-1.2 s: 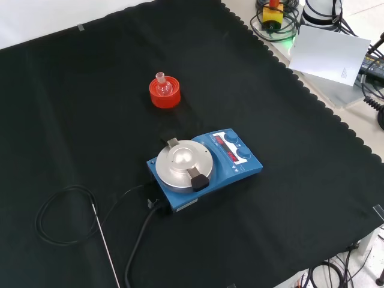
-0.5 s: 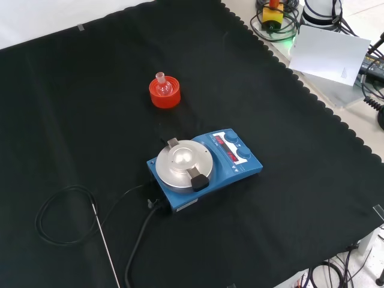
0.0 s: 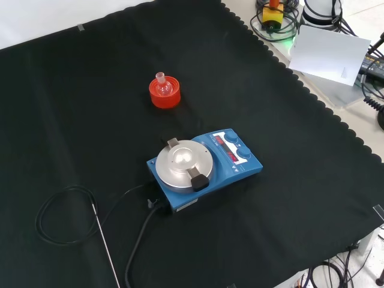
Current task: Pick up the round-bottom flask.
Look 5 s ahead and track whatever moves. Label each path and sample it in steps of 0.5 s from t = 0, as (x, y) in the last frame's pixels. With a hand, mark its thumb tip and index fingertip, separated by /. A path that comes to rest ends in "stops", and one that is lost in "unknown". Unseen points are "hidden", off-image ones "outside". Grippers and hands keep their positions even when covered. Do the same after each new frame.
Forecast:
white five-fingered robot hand: outside outside outside (159, 33)/(128, 27) (158, 56)/(129, 52) (158, 72)/(130, 72) (160, 70)/(131, 68) (165, 65)/(136, 62) (177, 73)/(147, 72) (177, 78)/(146, 74) (175, 80)/(143, 76)

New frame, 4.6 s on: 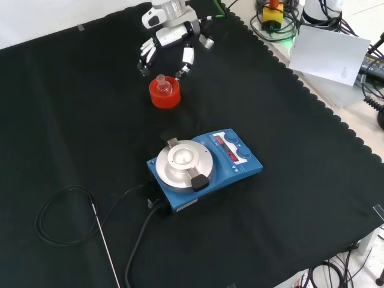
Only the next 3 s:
white five-fingered robot hand: (177, 78)/(145, 74) (174, 80)/(143, 76) (172, 82)/(143, 79) (170, 84)/(144, 80) (168, 84)/(146, 80) (166, 82)/(149, 78) (166, 80)/(150, 77)

